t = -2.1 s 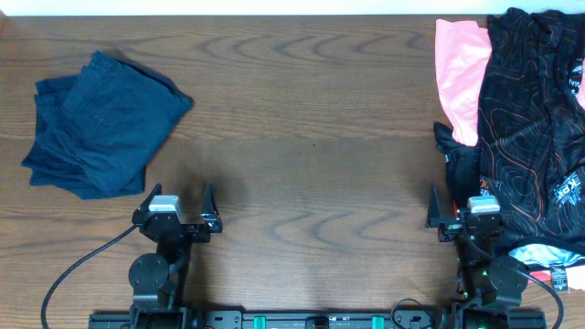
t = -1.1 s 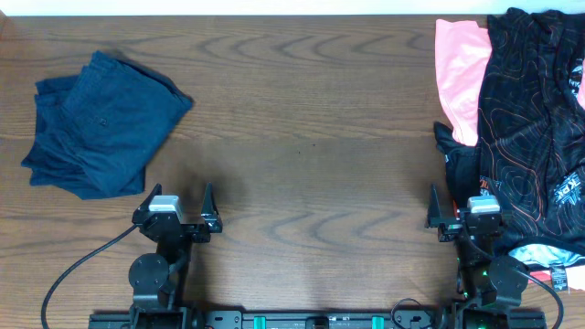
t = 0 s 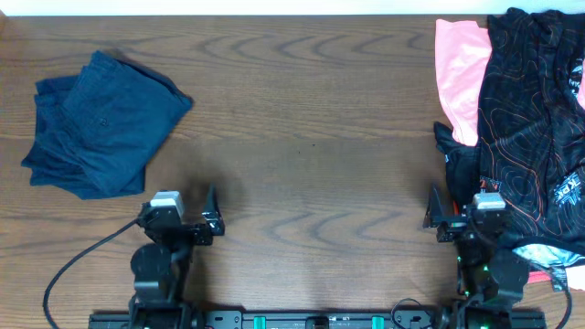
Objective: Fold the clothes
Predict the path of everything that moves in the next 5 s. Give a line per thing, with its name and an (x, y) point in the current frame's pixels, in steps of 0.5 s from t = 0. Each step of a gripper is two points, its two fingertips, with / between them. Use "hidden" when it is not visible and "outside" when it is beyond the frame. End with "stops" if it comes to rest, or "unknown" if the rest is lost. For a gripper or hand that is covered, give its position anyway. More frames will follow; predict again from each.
black patterned jersey: (528, 139) (528, 139) (528, 138) (528, 137) (471, 143) (413, 148) (411, 149) (409, 148) (377, 140) (294, 123) (290, 123)
robot's left gripper: (168, 194)/(212, 190) (165, 181)/(211, 174) (170, 188)/(214, 180) (170, 188)/(214, 180) (170, 188)/(214, 180) (171, 186)/(214, 175) (234, 190)/(271, 179) (301, 202)/(321, 198) (228, 120)/(229, 119) (191, 150)/(228, 131) (265, 202)/(300, 187)
robot's right gripper: (433, 185)/(484, 183) (447, 163)/(497, 168) (467, 178)/(480, 180) (474, 157)/(474, 157) (365, 123)/(365, 123) (298, 134)/(336, 114) (410, 133)/(458, 134) (429, 139)/(477, 146) (429, 144)/(477, 151) (428, 147)/(476, 153) (428, 149)/(476, 156)

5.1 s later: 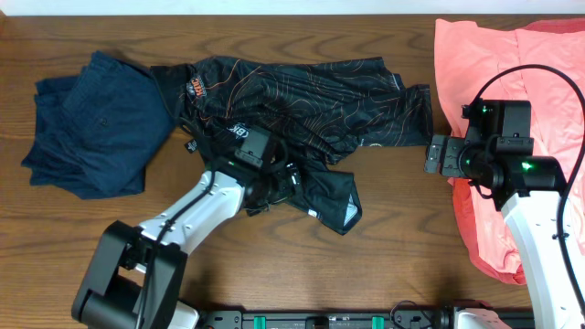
black patterned jersey: (289, 122) (285, 125) (276, 131) (270, 133) (269, 133) (269, 132) (270, 126) (271, 120) (283, 110) (313, 122) (318, 120)
robot's left gripper: (270, 200)/(304, 186) (293, 193)/(296, 192) (215, 223)/(216, 223) (167, 219)/(167, 218) (163, 219)/(164, 219) (164, 218)/(165, 218) (164, 217)/(165, 216) (164, 211)/(165, 210) (141, 150)/(142, 149) (89, 87)/(91, 86) (149, 34)/(150, 34)
robot's right gripper: (428, 150)/(476, 157) (428, 150)/(476, 157) (439, 167)/(449, 168) (467, 185)/(474, 187) (451, 149)/(468, 160) (387, 118)/(408, 125) (389, 111)/(406, 120) (398, 125)/(398, 125) (487, 102)/(487, 102) (583, 84)/(583, 84) (529, 45)/(529, 45)

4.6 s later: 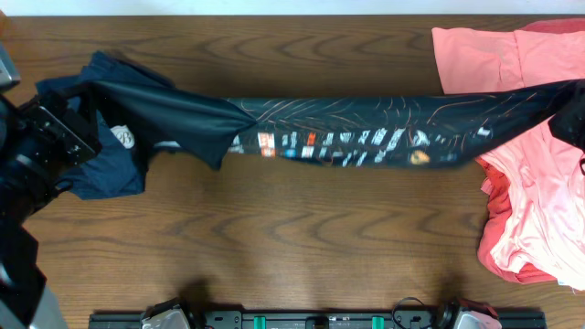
black patterned jersey: (318, 126) (318, 119) (340, 37) (331, 66) (335, 128) (327, 146) (324, 148) (326, 140) (327, 132) stops
robot's left gripper: (91, 87)/(92, 87) (164, 17)/(165, 16) outside (164, 72)/(165, 72) (204, 184)/(204, 183) (199, 242)/(200, 241) (192, 176)/(193, 175) (196, 161)/(203, 157) (195, 191)/(216, 179) (210, 204)/(230, 194) (241, 210)/(263, 209)
robot's right gripper: (579, 85)/(579, 85) (520, 26)/(520, 26) outside (535, 68)/(535, 68) (488, 167)/(488, 167) (480, 220)/(480, 220) (484, 166)/(484, 166) (459, 135)/(471, 140) (467, 159)/(482, 164) (467, 172)/(470, 173) (467, 172)/(472, 174)

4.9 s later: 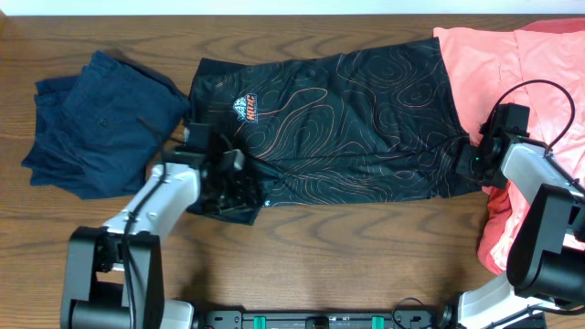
black patterned jersey: (327, 132) (328, 131) (329, 130) (329, 130) (328, 131) (326, 140) (319, 172) stops
pink shirt: (529, 142) (529, 142) (529, 142) (529, 142) (529, 142) (529, 142) (529, 142) (530, 142) (533, 143) (538, 147) (543, 154)
robot's left gripper: (239, 208)/(260, 205) (249, 218)/(250, 218) (256, 114)/(268, 115) (210, 171)/(238, 169) (180, 197)/(209, 186) (192, 196)/(193, 195) (177, 228)/(179, 226) (170, 185)/(192, 173) (196, 151)/(218, 143) (199, 121)/(222, 113) (198, 84)/(221, 79)
robot's right gripper: (467, 172)/(472, 174) (467, 172)/(472, 174) (467, 173)/(472, 174) (467, 173)/(473, 175) (466, 174)/(472, 176) (466, 183)/(466, 183) (462, 224)/(462, 224) (493, 108)/(500, 112) (461, 118)/(463, 119) (530, 152)/(534, 155) (490, 125)/(500, 134)

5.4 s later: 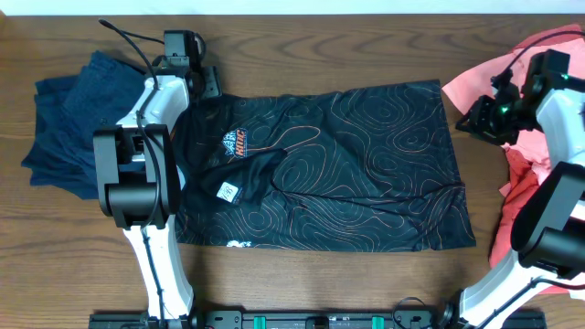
black patterned jersey: (316, 172) (316, 172) (316, 172) (316, 172) (316, 172) (317, 173) (318, 175) (317, 197) (317, 206) stops
robot's left gripper: (188, 88)/(212, 84) (200, 90)/(204, 89) (211, 98)/(211, 97) (215, 109)/(215, 109) (215, 110)/(216, 110) (215, 112)/(216, 112) (212, 114)/(213, 114) (192, 159)/(193, 159) (182, 197)/(183, 196) (176, 214)/(182, 212) (179, 212)/(188, 210)
robot's right gripper: (457, 126)/(469, 132) (455, 128)/(464, 132) (456, 112)/(472, 117) (425, 76)/(442, 79) (420, 73)/(437, 75) (429, 78)/(429, 78) (440, 91)/(440, 91) (485, 149)/(485, 149) (495, 178)/(495, 178) (477, 198)/(499, 204) (465, 195)/(493, 202)

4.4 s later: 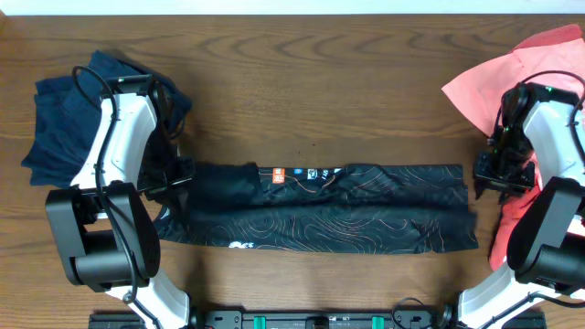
robot's left gripper: (177, 212)/(183, 210) (178, 213)/(186, 212) (187, 198)/(200, 194) (218, 160)/(239, 156) (240, 170)/(256, 168) (250, 178)/(251, 178) (283, 199)/(284, 199) (291, 212)/(292, 212) (288, 215)/(308, 217) (250, 184)/(271, 183) (181, 171)/(203, 162)
robot's right gripper: (479, 198)/(498, 203) (472, 195)/(498, 202) (442, 201)/(476, 211) (442, 206)/(464, 213) (441, 205)/(463, 213) (441, 205)/(463, 213) (440, 205)/(463, 213) (440, 205)/(463, 213) (439, 205)/(463, 213) (448, 210)/(448, 210) (454, 202)/(454, 202)

